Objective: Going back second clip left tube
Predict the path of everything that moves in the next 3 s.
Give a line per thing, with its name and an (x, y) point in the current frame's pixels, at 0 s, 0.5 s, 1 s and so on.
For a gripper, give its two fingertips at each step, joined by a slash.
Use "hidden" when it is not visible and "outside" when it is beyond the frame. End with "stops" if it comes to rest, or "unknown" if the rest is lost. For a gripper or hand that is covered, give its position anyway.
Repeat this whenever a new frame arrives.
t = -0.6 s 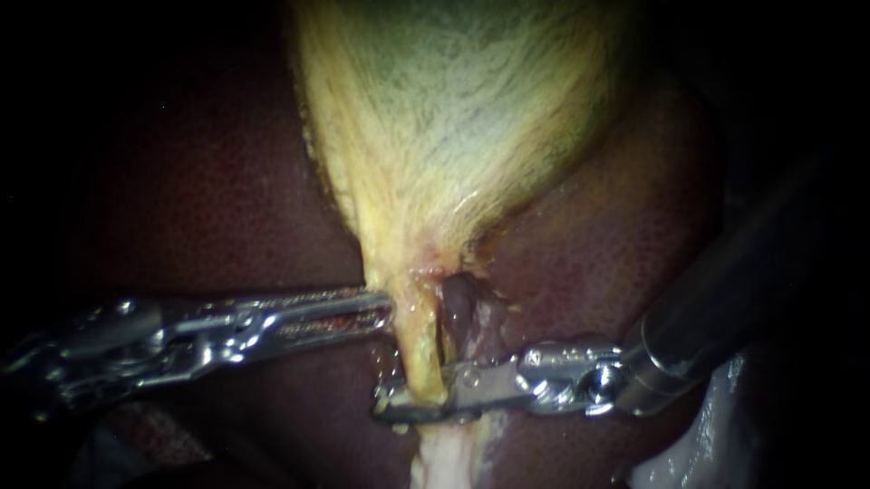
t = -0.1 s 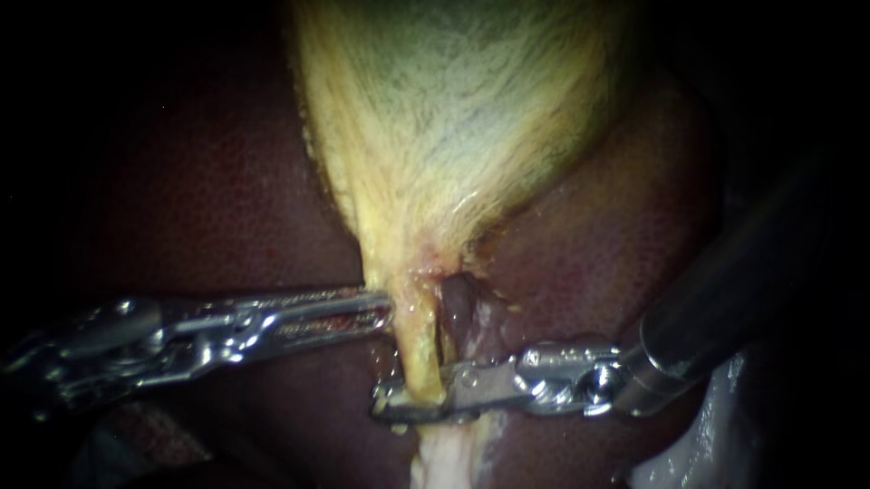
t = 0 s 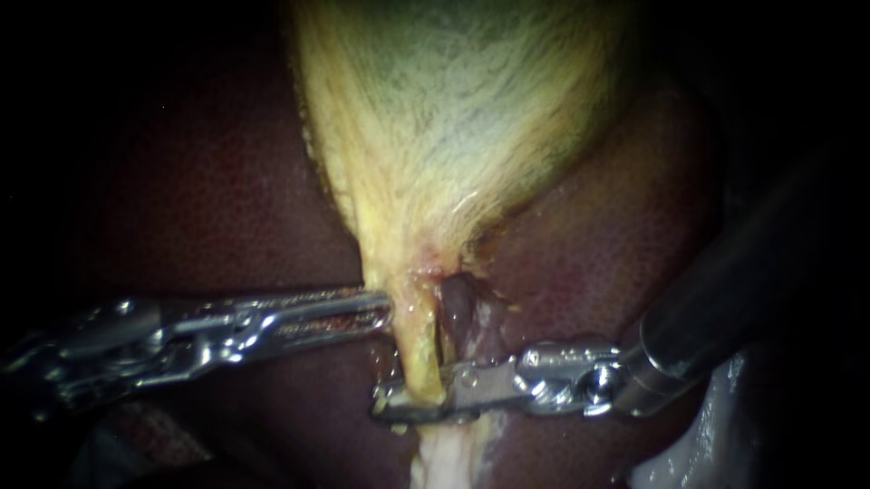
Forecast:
left gripper: (390, 296)/(393, 319) (386, 296)/(389, 319) (383, 296)/(385, 319) (379, 296)/(382, 316) (378, 292)/(381, 312) (395, 285)/(398, 305) (412, 277)/(415, 297)
right gripper: (379, 388)/(374, 412) (398, 362)/(387, 414) (417, 339)/(404, 415) (440, 329)/(436, 411) (513, 278)/(517, 363) (519, 281)/(522, 365) (525, 284)/(527, 368)

